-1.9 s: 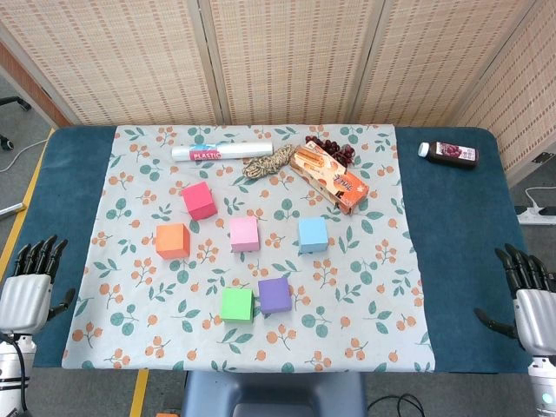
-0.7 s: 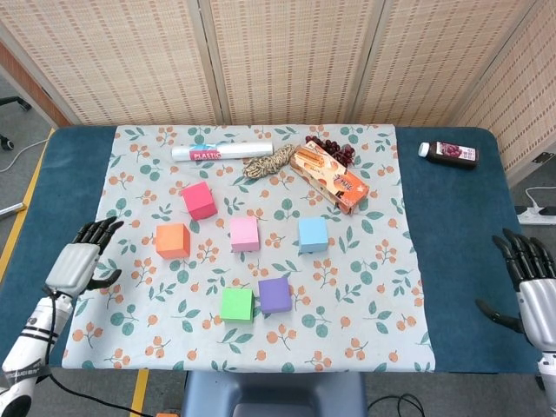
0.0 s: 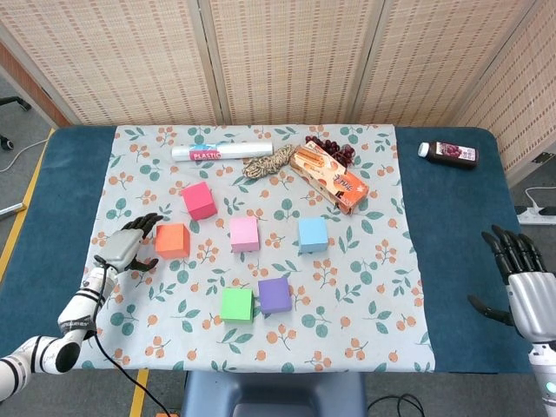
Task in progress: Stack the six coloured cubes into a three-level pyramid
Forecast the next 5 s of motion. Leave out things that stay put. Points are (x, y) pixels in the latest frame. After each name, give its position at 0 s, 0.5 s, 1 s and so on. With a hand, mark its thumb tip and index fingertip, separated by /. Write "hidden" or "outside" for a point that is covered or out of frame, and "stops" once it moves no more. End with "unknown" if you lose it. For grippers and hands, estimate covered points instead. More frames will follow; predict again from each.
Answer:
orange cube: (173, 241) (174, 240) (176, 237) (198, 238) (205, 233) (211, 233) (215, 234) (218, 235) stops
left robot hand: (156, 261)/(162, 217) (163, 253)/(167, 211) (167, 250)/(171, 217) (188, 252)/(194, 218) (195, 246)/(201, 214) (201, 246)/(207, 214) (207, 247)/(213, 214) (210, 247)/(217, 215) stops
right robot hand: (470, 297)/(483, 233) (469, 296)/(484, 233) (472, 297)/(486, 234) (476, 301)/(493, 236) (480, 302)/(498, 238) (483, 303)/(503, 240) (487, 305)/(508, 241) (489, 305)/(512, 242) stops

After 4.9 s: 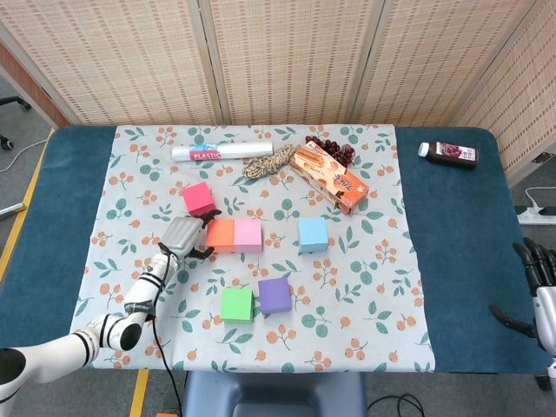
red cube: (199, 201) (199, 201) (199, 201) (199, 201) (199, 201) (199, 201) (199, 201) (199, 201) (199, 200) (194, 194) (174, 197)
left robot hand: (213, 248)/(221, 212) (210, 253)/(221, 212) (202, 254)/(213, 212) (180, 231)/(187, 195) (174, 214)/(178, 177) (189, 210)/(193, 168) (194, 212)/(199, 171) (196, 213)/(202, 174) (196, 212)/(199, 173) (191, 205)/(194, 172) (169, 210)/(173, 176)
right robot hand: (491, 306)/(514, 244) (491, 307)/(516, 245) (490, 306)/(513, 244) (484, 308)/(505, 246) (480, 309)/(499, 246) (480, 308)/(498, 245) (482, 307)/(501, 244) (484, 306)/(504, 243) (485, 306)/(506, 243) (484, 304)/(506, 243) (479, 306)/(499, 244)

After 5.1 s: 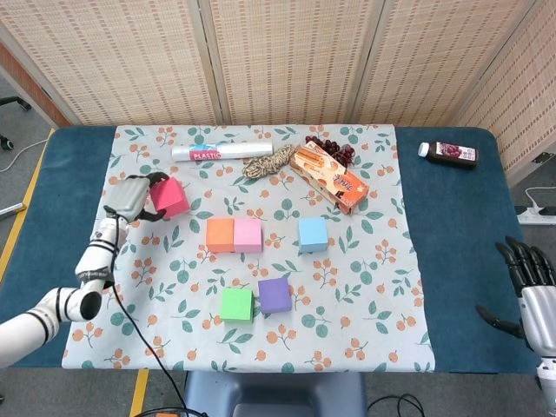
red cube: (169, 198) (161, 234) (177, 237) (184, 236) (188, 235) (191, 236) stops
left robot hand: (164, 211)/(168, 177) (155, 249)/(161, 214) (170, 252)/(179, 219) (177, 250)/(188, 217) (181, 249)/(194, 216) (184, 248)/(198, 216) (186, 248)/(201, 216) (187, 248)/(202, 215) (188, 249)/(203, 214) (189, 251)/(204, 213) (182, 253)/(198, 213)
right robot hand: (478, 307)/(497, 244) (476, 311)/(495, 249) (480, 314)/(501, 252) (480, 314)/(502, 252) (479, 313)/(501, 252) (479, 313)/(502, 251) (480, 313)/(503, 251) stops

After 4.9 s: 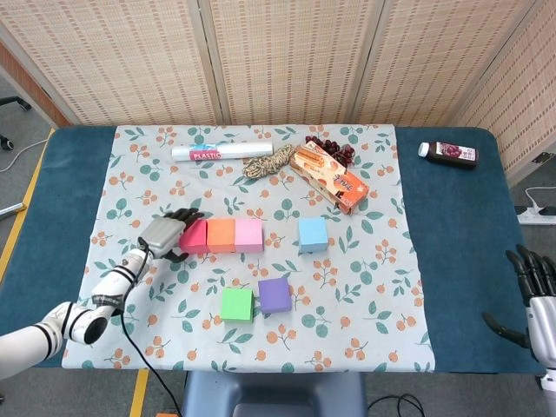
green cube: (237, 306) (237, 306) (237, 306) (237, 306) (237, 306) (237, 306) (237, 306) (237, 306) (237, 306) (236, 304) (226, 289)
left robot hand: (187, 255)/(203, 215) (162, 245)/(177, 205) (170, 241)/(186, 200) (179, 238)/(194, 198) (177, 236)/(190, 195) (193, 275)/(215, 233) (206, 313)/(236, 274) (215, 324)/(246, 285) (225, 323)/(255, 284) (229, 319)/(255, 283) (221, 304)/(240, 272)

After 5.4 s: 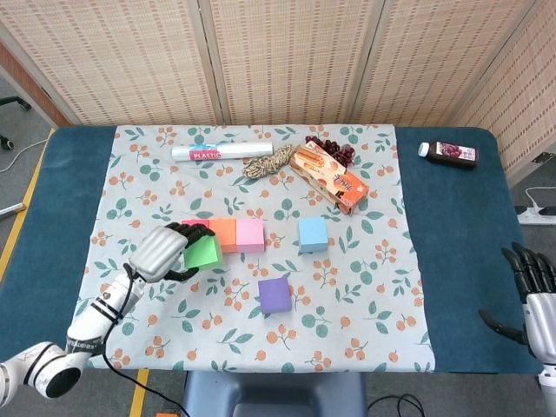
green cube: (203, 253) (206, 230) (209, 230) (206, 228) stops
left robot hand: (197, 269)/(214, 234) (200, 244)/(219, 211) (202, 242)/(223, 213) (199, 241)/(221, 212) (196, 238)/(219, 207) (198, 238)/(221, 201) (205, 240)/(223, 206) (207, 237)/(221, 211) stops
right robot hand: (480, 311)/(503, 249) (479, 311)/(502, 249) (483, 309)/(509, 248) (483, 309)/(510, 248) stops

